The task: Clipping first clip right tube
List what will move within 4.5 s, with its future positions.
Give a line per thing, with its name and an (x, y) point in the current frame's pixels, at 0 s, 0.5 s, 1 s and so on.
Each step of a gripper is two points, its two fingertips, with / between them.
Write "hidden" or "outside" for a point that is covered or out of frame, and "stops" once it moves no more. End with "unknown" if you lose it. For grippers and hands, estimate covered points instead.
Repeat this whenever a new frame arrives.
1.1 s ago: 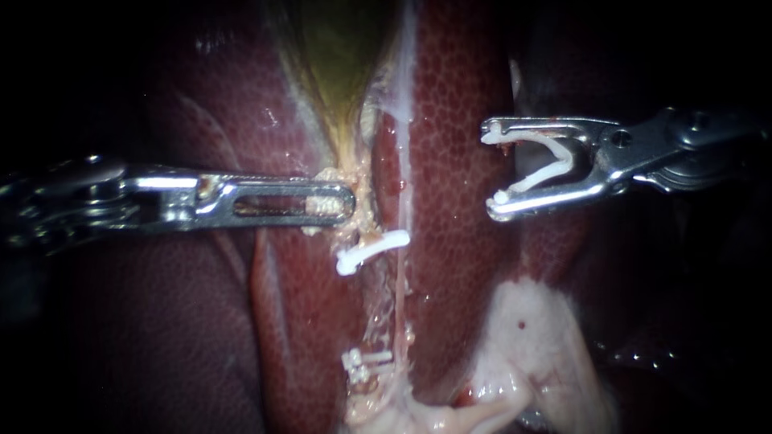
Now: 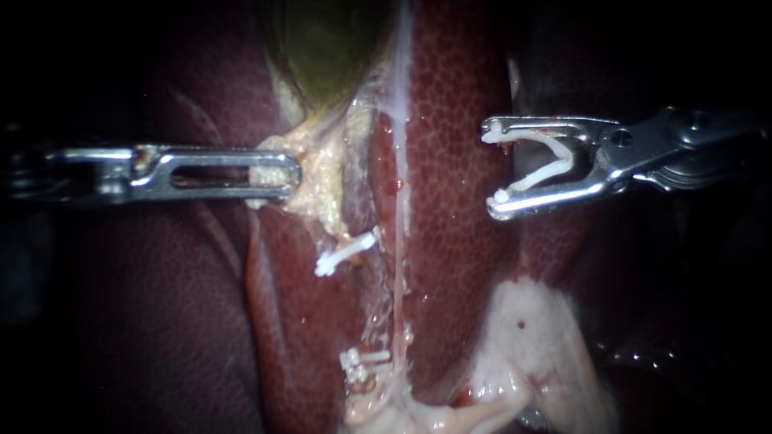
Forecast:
white surgical clip: (530, 164) (530, 164) (526, 173) (505, 214) (471, 267) (441, 302) (417, 316) (399, 326) (387, 338) (384, 334)
left gripper: (300, 171)/(296, 178) (281, 152)/(276, 159) (273, 146)/(268, 153) (270, 145)/(266, 152) stops
right gripper: (484, 125)/(490, 212) (484, 125)/(490, 213) (480, 135)/(486, 222) (462, 176)/(465, 259) (433, 233)/(434, 309) (406, 271)/(406, 339) (382, 286)/(383, 350) (364, 301)/(367, 361) (353, 331)/(356, 364) (349, 337)/(351, 351)

